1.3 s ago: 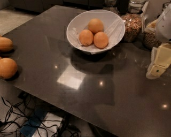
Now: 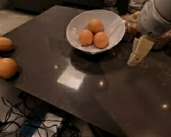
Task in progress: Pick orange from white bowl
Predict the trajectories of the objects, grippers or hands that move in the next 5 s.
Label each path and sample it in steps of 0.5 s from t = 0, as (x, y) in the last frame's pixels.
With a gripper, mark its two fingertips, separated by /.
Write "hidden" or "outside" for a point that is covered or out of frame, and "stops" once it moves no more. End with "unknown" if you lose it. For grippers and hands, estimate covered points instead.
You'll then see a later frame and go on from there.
robot gripper: (130, 64)/(127, 20) (128, 61)/(126, 16) (122, 57)/(123, 14) (114, 52)/(120, 14) (111, 49)/(118, 13) (108, 46)/(116, 11) (104, 44)/(113, 11) (101, 43)/(110, 13) (100, 45)/(109, 17) (99, 46)/(107, 22) (98, 47)/(106, 26)

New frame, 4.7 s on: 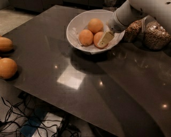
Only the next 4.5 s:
orange: (101, 40) (101, 40) (101, 40) (101, 40) (101, 40) (101, 40) (101, 40) (102, 38) (102, 37) (102, 35)
yellowish orange: (96, 26) (96, 26) (96, 26) (96, 26) (96, 26) (96, 26) (96, 26) (97, 27) (100, 32) (99, 43)
robot gripper: (99, 46)/(107, 24) (98, 47)/(106, 27) (98, 48)/(105, 28) (98, 49)/(105, 30) (98, 49)/(105, 31) (98, 48)/(104, 32) (98, 48)/(104, 32) (99, 48)/(106, 31) (101, 48)/(107, 28) (102, 46)/(106, 26)

